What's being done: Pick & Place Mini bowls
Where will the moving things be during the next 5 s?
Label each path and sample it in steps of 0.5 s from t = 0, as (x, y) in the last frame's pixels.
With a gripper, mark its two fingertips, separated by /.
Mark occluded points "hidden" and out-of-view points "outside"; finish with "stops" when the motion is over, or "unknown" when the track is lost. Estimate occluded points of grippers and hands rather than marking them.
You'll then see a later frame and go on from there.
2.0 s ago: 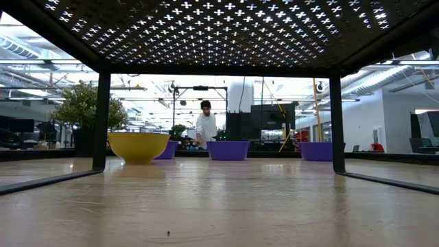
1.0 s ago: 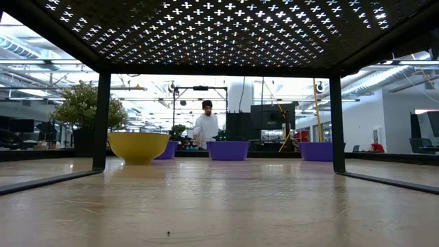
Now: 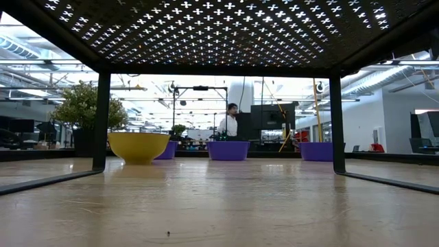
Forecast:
left gripper: outside outside outside outside outside (136, 78)/(143, 78) (126, 96)/(136, 96) (111, 117)/(123, 117) (111, 129)/(125, 130) (112, 138)/(126, 139) (112, 142)/(126, 143)

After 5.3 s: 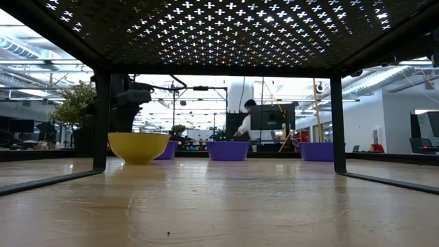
left gripper: (112, 145)/(126, 146) (112, 145)/(125, 146) (112, 146)/(123, 148) (112, 146)/(122, 148) (112, 147)/(121, 148) (116, 146)/(124, 147) (123, 143)/(131, 144) (119, 143)/(129, 144) stops

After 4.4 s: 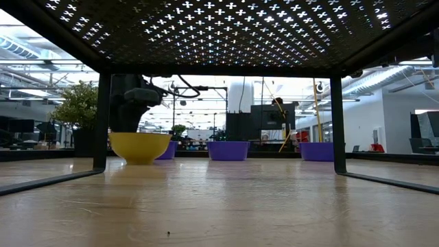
yellow bowl with leaf-patterned interior: (140, 148) (140, 148) (140, 148) (141, 148) (138, 133) hidden hidden hidden hidden hidden hidden
left gripper: (117, 144)/(128, 147) (117, 144)/(128, 147) (118, 145)/(126, 146) (124, 143)/(129, 143) (126, 122)/(130, 123) outside outside outside outside outside outside

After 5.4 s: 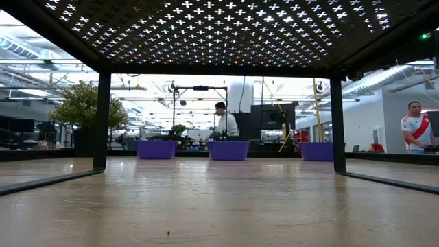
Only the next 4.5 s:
right gripper: outside outside outside outside outside outside (335, 134)/(346, 135) (334, 141)/(345, 142) (334, 150)/(344, 151) (332, 148)/(339, 149)

